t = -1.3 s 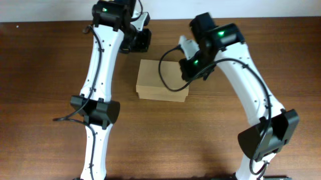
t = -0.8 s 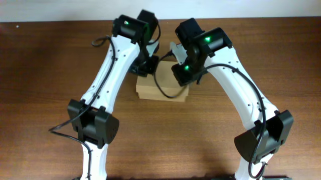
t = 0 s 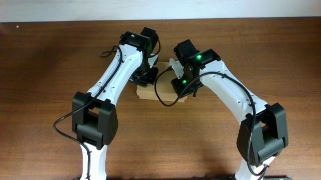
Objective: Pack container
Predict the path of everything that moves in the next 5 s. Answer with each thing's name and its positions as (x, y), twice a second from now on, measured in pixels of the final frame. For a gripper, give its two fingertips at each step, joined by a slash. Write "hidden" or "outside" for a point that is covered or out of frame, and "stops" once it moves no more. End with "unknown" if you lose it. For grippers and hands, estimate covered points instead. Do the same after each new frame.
robot's left gripper: (146, 86)/(146, 86) (144, 84)/(144, 84) (95, 45)/(96, 45) (69, 39)/(85, 37) (61, 40)/(92, 36) stops
robot's right gripper: (180, 93)/(180, 93) (178, 73)/(178, 73) (220, 46)/(220, 46) (252, 24)/(266, 27) (251, 12)/(281, 17) (251, 12)/(281, 17) (254, 15)/(285, 19) (254, 68)/(290, 66) (227, 112)/(253, 110) (221, 116)/(245, 115) (221, 116)/(245, 115)

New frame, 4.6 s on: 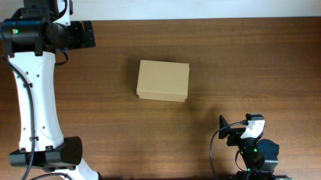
robot's left gripper: (61, 40)/(92, 36) (61, 40)/(92, 36) (57, 39)/(90, 36) (37, 59)/(77, 56) (47, 86)/(85, 84) (67, 101)/(99, 101) (72, 104)/(103, 103) (79, 106)/(108, 106) (86, 113)/(112, 112) stops

